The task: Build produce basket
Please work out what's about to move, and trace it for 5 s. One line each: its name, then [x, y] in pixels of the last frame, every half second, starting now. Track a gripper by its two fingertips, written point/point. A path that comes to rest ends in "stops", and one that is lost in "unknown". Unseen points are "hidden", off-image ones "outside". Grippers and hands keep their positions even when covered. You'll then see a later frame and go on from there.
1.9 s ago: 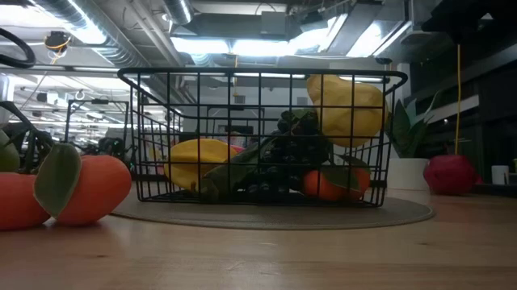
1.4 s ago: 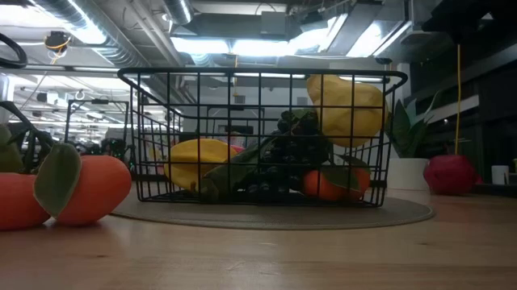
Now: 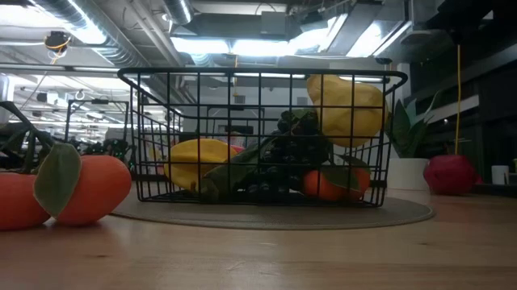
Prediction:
green pear: hidden hidden hidden hidden hidden hidden hidden hidden [57, 10] hidden [261, 2]

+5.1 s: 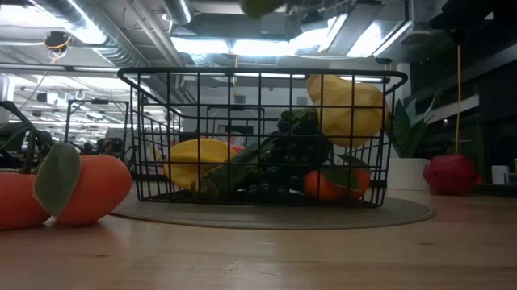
green pear: [261, 2] [277, 23] [293, 72] [308, 122] [321, 161] stops
robot's left gripper: outside outside outside outside outside outside outside [19, 40]/[9, 28] [134, 60]/[137, 49] [90, 85]/[90, 66] [24, 57]/[18, 46]

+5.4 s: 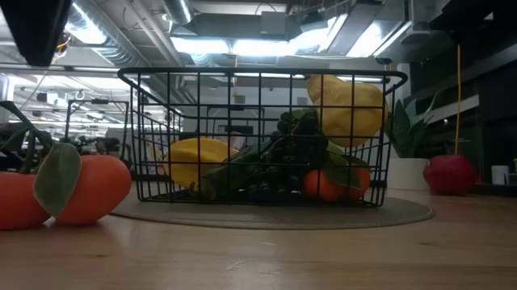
tangerine cluster with leaves: [55, 185] [55, 185] [54, 185] [53, 185] [58, 185] [65, 184] [87, 115] hidden hidden hidden hidden
robot's left gripper: [47, 67]/[42, 60] [37, 120]/[31, 118] [57, 130]/[51, 128] [62, 137]/[57, 135] [29, 172]/[18, 173] [41, 172]/[40, 172] [69, 108]/[69, 108] outside outside outside outside
robot's right gripper: [444, 19]/[433, 30] [444, 19]/[433, 30] [444, 19]/[433, 30] [444, 19]/[433, 30] [444, 19]/[433, 30] [444, 19]/[433, 30] [444, 21]/[432, 32] [443, 23]/[432, 34] [443, 23]/[432, 34] [441, 27]/[431, 38] [441, 29]/[430, 39]

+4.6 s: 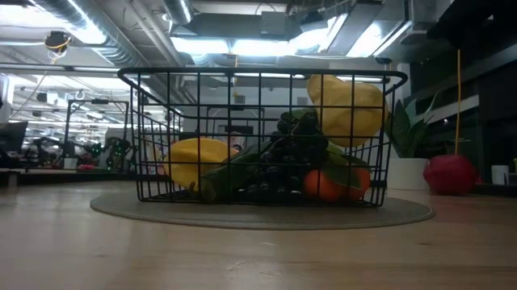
tangerine cluster with leaves: hidden hidden hidden [180, 1] [201, 14] [199, 77] [179, 155] stops
robot's left gripper: outside outside [163, 7]/[163, 7] outside [190, 11]/[190, 11] [199, 33]/[197, 28] stops
robot's right gripper: [441, 29]/[430, 39] [441, 29]/[430, 39] [441, 29]/[430, 39] [441, 28]/[430, 39] [441, 28]/[430, 39] [441, 28]/[430, 39] [441, 28]/[430, 39] [441, 28]/[430, 39] [440, 28]/[430, 40] [426, 21]/[419, 32] [423, 8]/[415, 21]

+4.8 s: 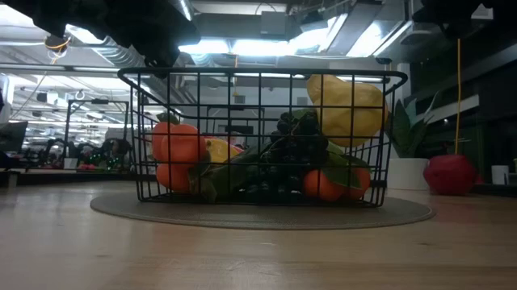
red pomegranate: [450, 175] [450, 175] [450, 175] [450, 175] [446, 174] [453, 173] [478, 172] [495, 172] [482, 172] [476, 173] [480, 174]
robot's right gripper: [423, 9]/[415, 21] [422, 10]/[415, 24] [392, 70]/[398, 75] [433, 137]/[444, 134] [442, 156]/[451, 150] [413, 157]/[423, 155] [397, 148]/[405, 148] [412, 153]/[418, 152] [494, 153]/[499, 156] outside outside

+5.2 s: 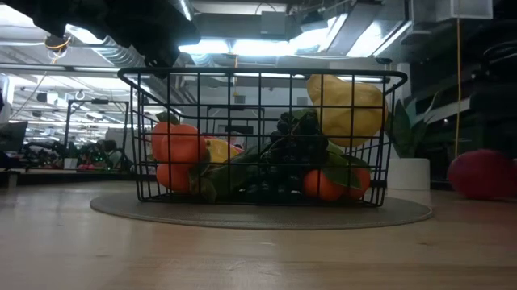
robot's right gripper: outside outside [476, 192]/[492, 190] outside [515, 165]/outside [514, 169]/outside [513, 171]/outside [495, 185]/[511, 179] [468, 185]/[483, 180] [453, 199]/[467, 195] [504, 149]/outside

